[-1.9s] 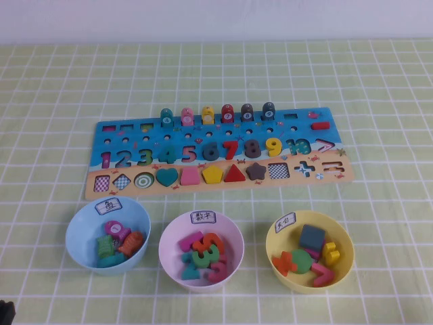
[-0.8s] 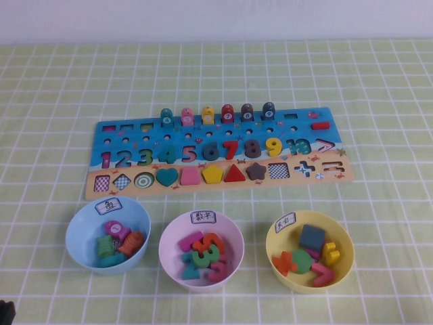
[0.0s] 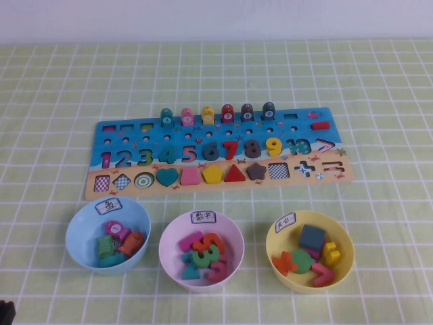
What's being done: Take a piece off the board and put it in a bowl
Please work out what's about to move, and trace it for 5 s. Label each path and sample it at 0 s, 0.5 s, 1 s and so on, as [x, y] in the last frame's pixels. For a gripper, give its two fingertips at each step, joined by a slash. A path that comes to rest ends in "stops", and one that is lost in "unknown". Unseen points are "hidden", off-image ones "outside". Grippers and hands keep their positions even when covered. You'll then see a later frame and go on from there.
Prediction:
robot's right gripper: outside outside outside outside outside [355, 159]/[355, 159] [298, 127]/[309, 121] [263, 146]/[282, 137] [266, 145]/[285, 136] [267, 149]/[284, 142] [269, 148]/[281, 143]

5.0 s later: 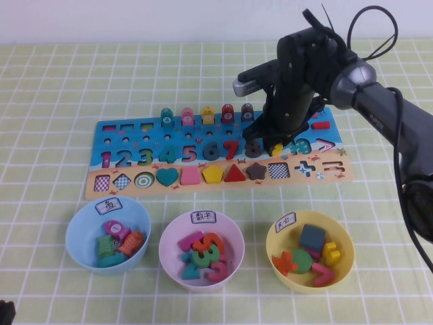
yellow number 9 piece: [274, 147] [275, 143] [234, 182] [200, 214] [198, 223] [196, 232] [195, 237] stops
robot's right gripper: [269, 148]/[281, 143] [269, 142]/[281, 137] [242, 116]/[255, 109] [191, 229]/[202, 215] [198, 247]/[209, 231] [193, 217]/[196, 213] [173, 154]/[173, 154] [277, 232]/[277, 232] [292, 216]/[292, 216] [404, 198]/[404, 198] outside

